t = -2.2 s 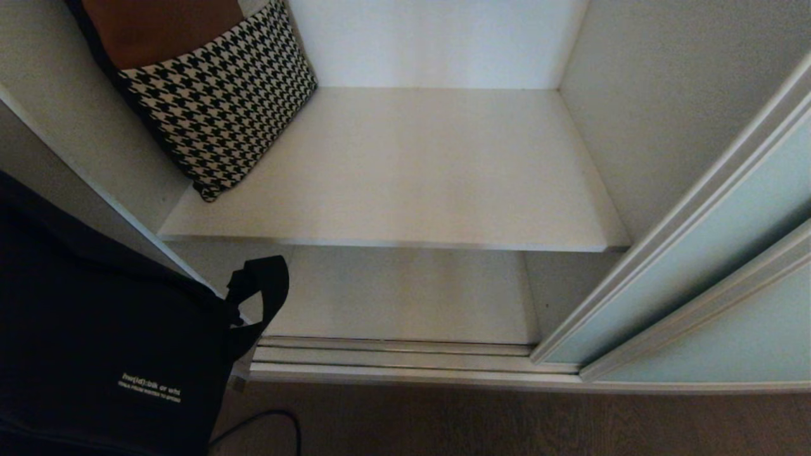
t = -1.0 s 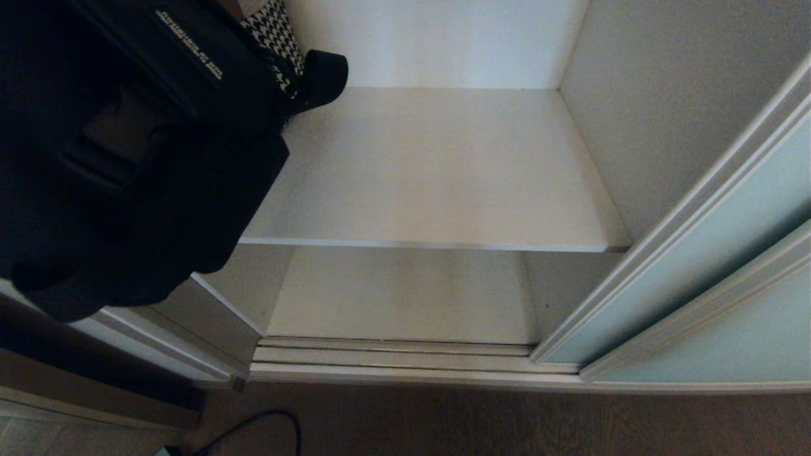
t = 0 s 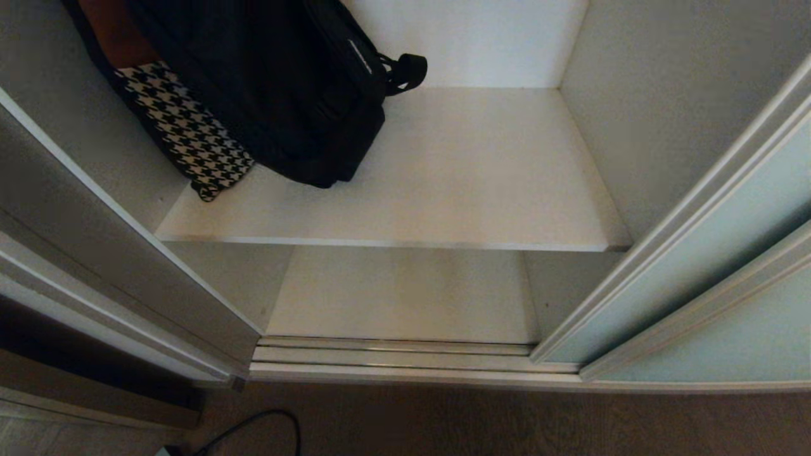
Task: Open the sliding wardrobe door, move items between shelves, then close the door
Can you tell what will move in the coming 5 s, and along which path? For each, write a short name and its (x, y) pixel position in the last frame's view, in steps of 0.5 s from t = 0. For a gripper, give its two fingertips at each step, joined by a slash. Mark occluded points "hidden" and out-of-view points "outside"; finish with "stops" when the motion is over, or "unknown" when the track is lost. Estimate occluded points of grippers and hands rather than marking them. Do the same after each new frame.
black backpack: (272, 76) (288, 79) (304, 81) (310, 83) (310, 85) (309, 87) (308, 89) stops
left gripper: outside outside (264, 5)/(269, 10) (278, 5)/(283, 10) (291, 9)/(305, 19) (305, 14)/(328, 28) (317, 18)/(347, 35) outside outside outside outside

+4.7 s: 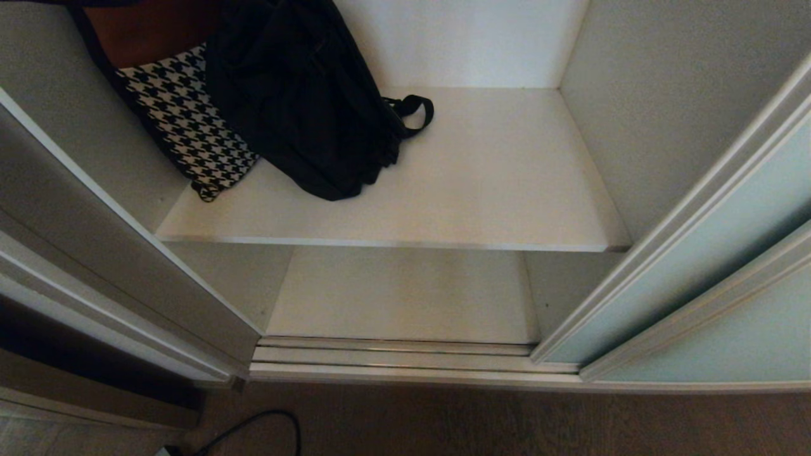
frosted glass sliding wardrobe door: (740, 327) (740, 327) (739, 324) (736, 304) stops

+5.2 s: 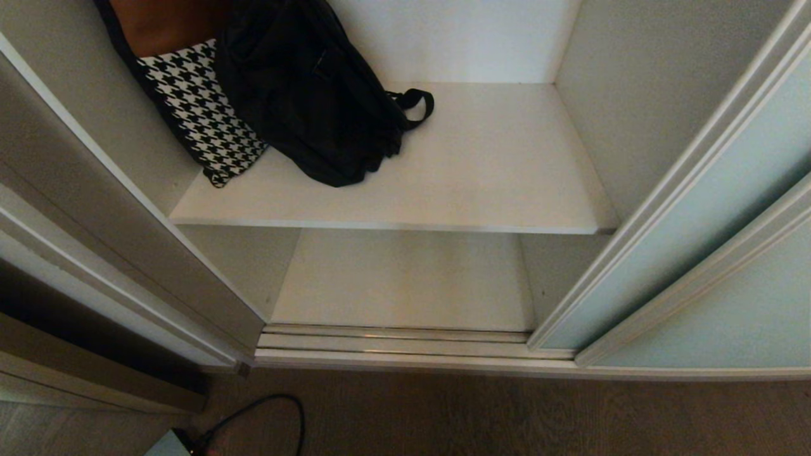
black backpack: (312, 85) (317, 73) stops
frosted glass sliding wardrobe door: (736, 304) (732, 266) (731, 252) stops

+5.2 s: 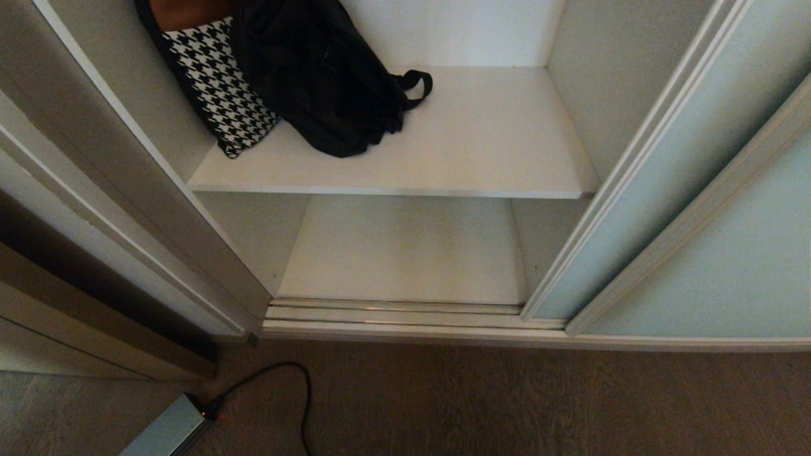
frosted glass sliding wardrobe door: (731, 252) (731, 252) (731, 252) (731, 252) (731, 252) (731, 252) (731, 252) (729, 249) (717, 228) (700, 201) (658, 179)
right gripper: outside outside outside outside outside outside outside outside outside (658, 113)/(655, 122) (708, 108)/(705, 117)

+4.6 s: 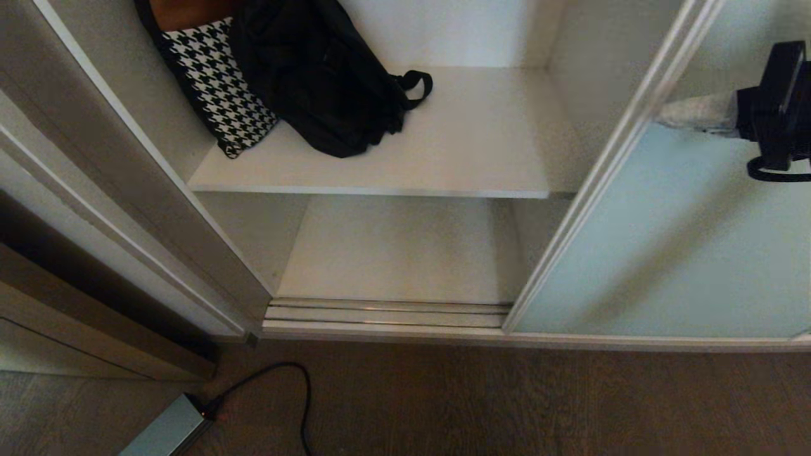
frosted glass sliding wardrobe door: (697, 195) (650, 177) (611, 167) (582, 162) (555, 158) (528, 154) (516, 153) (508, 152) stops
right gripper: (658, 113)/(655, 122) (708, 108)/(705, 117) outside outside outside outside outside outside outside outside outside

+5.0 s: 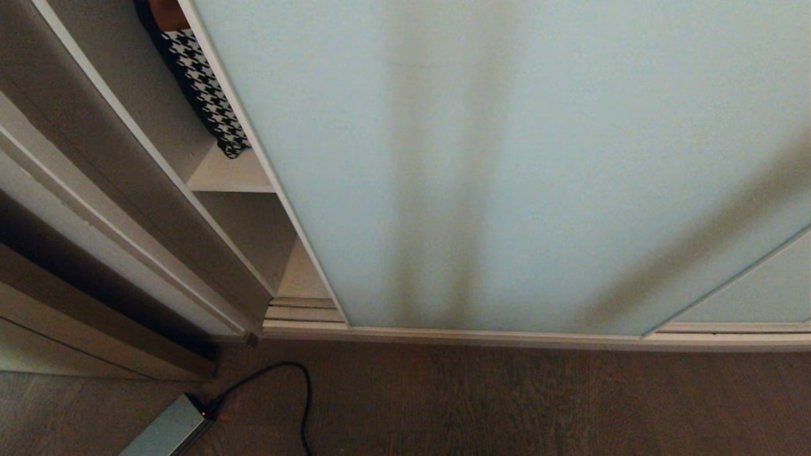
frosted glass sliding wardrobe door: (508, 152) (507, 152) (504, 152) (487, 149) (446, 144) (416, 139) (406, 137) (412, 138) stops

